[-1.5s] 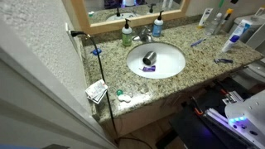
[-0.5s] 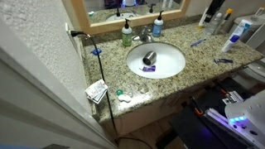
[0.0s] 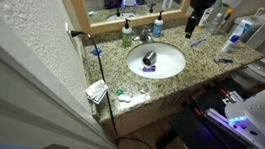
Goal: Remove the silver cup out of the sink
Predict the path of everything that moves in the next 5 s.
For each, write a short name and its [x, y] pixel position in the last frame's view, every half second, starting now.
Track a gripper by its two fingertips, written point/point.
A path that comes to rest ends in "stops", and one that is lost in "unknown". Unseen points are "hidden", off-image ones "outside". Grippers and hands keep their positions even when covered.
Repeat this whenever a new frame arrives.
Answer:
gripper: [194, 25]/[188, 37] [197, 26]/[187, 37] [206, 24]/[195, 36] [225, 2]/[212, 15] [223, 4]/[210, 17] [203, 24]/[190, 35] [203, 28]/[189, 38] [208, 28]/[194, 39] [207, 28]/[193, 39] [203, 26]/[188, 38] [192, 34]/[177, 45]

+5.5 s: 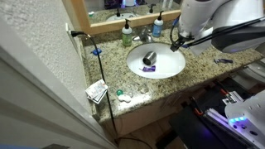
silver cup: [149, 58] [149, 58] [149, 58] [149, 58] [149, 58] [149, 58] [149, 58] [149, 58] [149, 58] [149, 59] [155, 59]
gripper: [188, 38]/[175, 49] [172, 51]/[163, 61] [173, 51]/[164, 61] [171, 54]/[161, 62] [160, 56]/[152, 64] [156, 55]/[148, 62] [155, 56]/[147, 63] [154, 54]/[148, 58] [154, 55]/[153, 56] [155, 57]/[155, 58] [160, 56]/[160, 56]

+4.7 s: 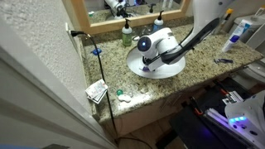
silver cup: [149, 59] [158, 59] [163, 58] [167, 50] [176, 32] [183, 21] [189, 19] [189, 27] [189, 29] [184, 27] [181, 26]
gripper: [155, 58]/[155, 58] [165, 56]/[164, 56] [172, 55]/[172, 56] [173, 51]/[172, 51] [185, 36]/[184, 35] [195, 20]/[194, 20] [197, 21]/[196, 21] [196, 30]/[195, 29] [196, 29]/[196, 28] [187, 25]/[187, 24] [186, 27]/[186, 26]

